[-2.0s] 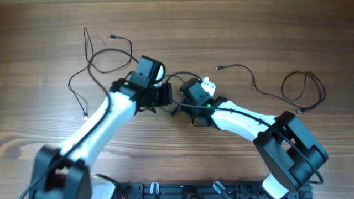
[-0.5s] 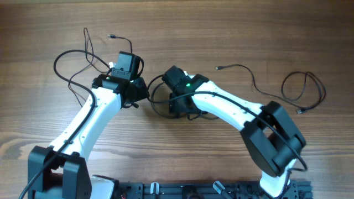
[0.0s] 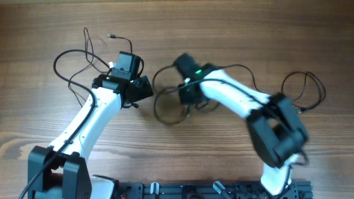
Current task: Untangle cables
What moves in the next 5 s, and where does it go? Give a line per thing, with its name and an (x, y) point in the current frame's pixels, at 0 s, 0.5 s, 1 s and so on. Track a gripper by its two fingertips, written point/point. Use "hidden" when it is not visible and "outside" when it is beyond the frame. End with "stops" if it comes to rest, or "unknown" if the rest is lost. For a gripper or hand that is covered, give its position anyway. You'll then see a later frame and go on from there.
thick black USB cable: (188, 103) (200, 99) (192, 99) (191, 100) (189, 104) (187, 101) (187, 92) (226, 61) (251, 51) (250, 56) (250, 56)
robot's left gripper: (123, 98)/(147, 90) (123, 97)/(148, 87) (113, 97)/(135, 83) stops
robot's right gripper: (189, 97)/(189, 97) (228, 55)/(228, 55) (186, 93)/(188, 92) (188, 102)/(192, 99) (204, 72)/(204, 72) (183, 113)/(193, 103) (193, 112)/(194, 112) (252, 46)/(253, 46) (242, 55)/(268, 56) (238, 51)/(263, 52) (247, 33)/(275, 32)

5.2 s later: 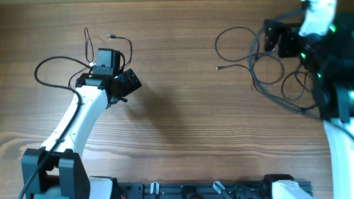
robot's left gripper: (113, 97)/(135, 83) (113, 97)/(135, 83) (113, 97)/(135, 83) (113, 97)/(135, 83) (113, 97)/(135, 83) (113, 97)/(135, 83) (117, 88)/(142, 75) (103, 95)/(129, 82) (99, 54)/(123, 47) (98, 92)/(120, 94) (105, 98)/(125, 101)
robot's right gripper: (269, 20)/(306, 18) (299, 34)/(349, 28) (278, 89)/(322, 80) (265, 100)/(302, 92) (250, 104)/(279, 99) stops

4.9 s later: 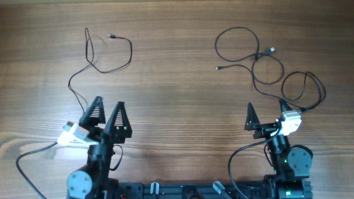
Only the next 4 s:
robot's left gripper: (100, 96)/(120, 101) (110, 102)/(130, 102) (112, 108)/(132, 105) (95, 104)/(126, 107) stops

